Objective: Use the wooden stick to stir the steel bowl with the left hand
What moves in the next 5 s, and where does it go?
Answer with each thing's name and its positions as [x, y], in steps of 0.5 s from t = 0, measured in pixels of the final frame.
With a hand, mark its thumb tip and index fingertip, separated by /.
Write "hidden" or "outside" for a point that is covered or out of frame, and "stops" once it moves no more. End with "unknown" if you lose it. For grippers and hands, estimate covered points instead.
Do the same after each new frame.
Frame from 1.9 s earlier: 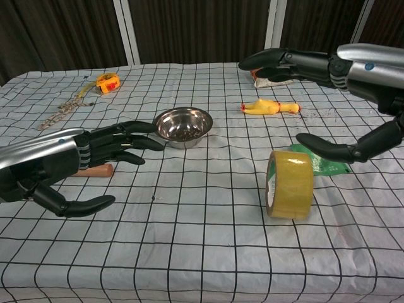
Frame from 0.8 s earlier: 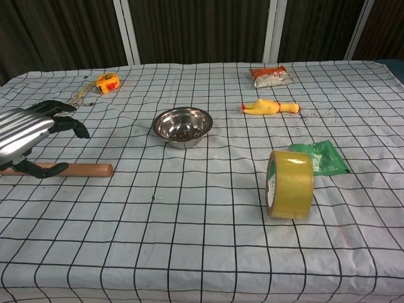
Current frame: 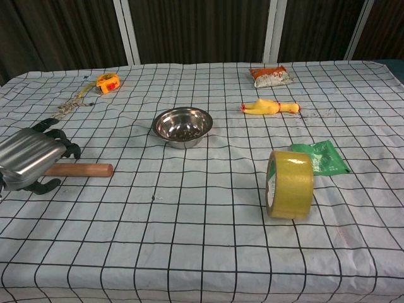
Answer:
wooden stick: [55, 170] [55, 170] [59, 164] [48, 119] [39, 105] [31, 127] [26, 140] [24, 144] [24, 143] [22, 149] [21, 151]
left robot hand: [61, 181]/[78, 158] [64, 179]/[76, 162] [71, 172]/[79, 157] [55, 122]/[47, 111] [40, 102]/[22, 97] [29, 122]/[19, 116] [19, 134]/[25, 129] [14, 131]/[22, 112] [14, 121]/[29, 101] [3, 124]/[24, 106] [2, 118]/[17, 106]

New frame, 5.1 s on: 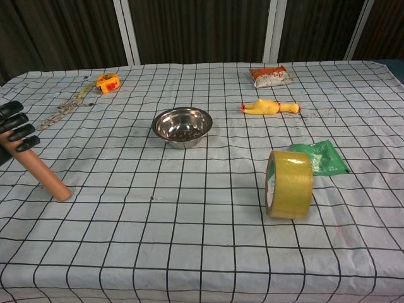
wooden stick: [21, 151] [36, 102] [115, 41] [168, 57] [178, 84] [180, 80] [183, 85] [182, 65] [108, 73] [62, 140] [60, 170]
left robot hand: [3, 116]/[15, 106] [22, 67]/[30, 60] [116, 9]/[114, 8] [184, 39]/[168, 47] [195, 72]/[178, 78] [196, 68]/[179, 74] [199, 76]/[183, 81] [197, 58]/[181, 64] [126, 83]/[112, 81] [81, 160]/[71, 152] [86, 187]/[95, 148]

